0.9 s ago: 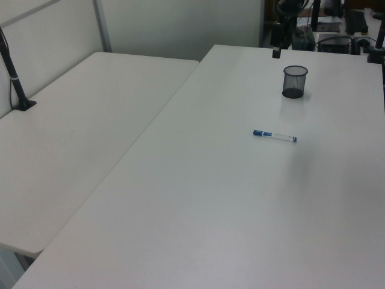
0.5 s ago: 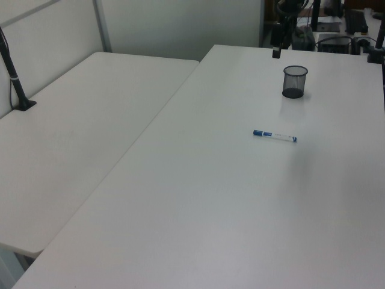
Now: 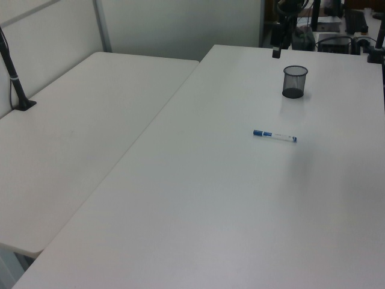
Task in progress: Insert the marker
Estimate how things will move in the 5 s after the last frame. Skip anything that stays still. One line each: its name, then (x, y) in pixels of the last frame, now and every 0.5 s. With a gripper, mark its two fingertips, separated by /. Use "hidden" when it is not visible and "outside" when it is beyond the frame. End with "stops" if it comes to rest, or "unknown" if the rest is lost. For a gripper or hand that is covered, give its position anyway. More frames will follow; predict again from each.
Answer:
blue and white marker: (275, 136) (275, 136) (275, 136) (275, 136) (275, 136) (275, 136) (269, 123) (272, 81) (288, 48) (294, 52) (292, 58)
gripper: (285, 46)/(275, 57) (284, 50)/(282, 62) (278, 73)/(275, 87) (271, 102)/(265, 116) (267, 119)/(259, 132) (262, 129)/(257, 136) (255, 123)/(253, 126) (257, 72)/(254, 74) (279, 32)/(277, 34) (284, 40)/(281, 42) (282, 45)/(280, 47)

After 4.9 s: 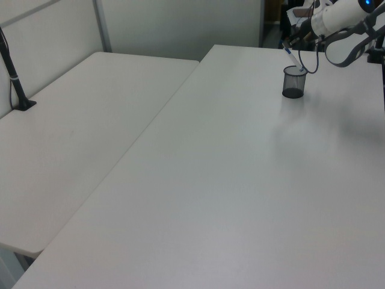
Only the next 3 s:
blue and white marker: (292, 57) (290, 64) (292, 77) stops
gripper: (283, 44)/(280, 46) (281, 50)/(279, 52) (283, 47)/(276, 52) (287, 37)/(275, 45) (284, 28)/(268, 35) (292, 28)/(275, 37) (288, 39)/(274, 50)

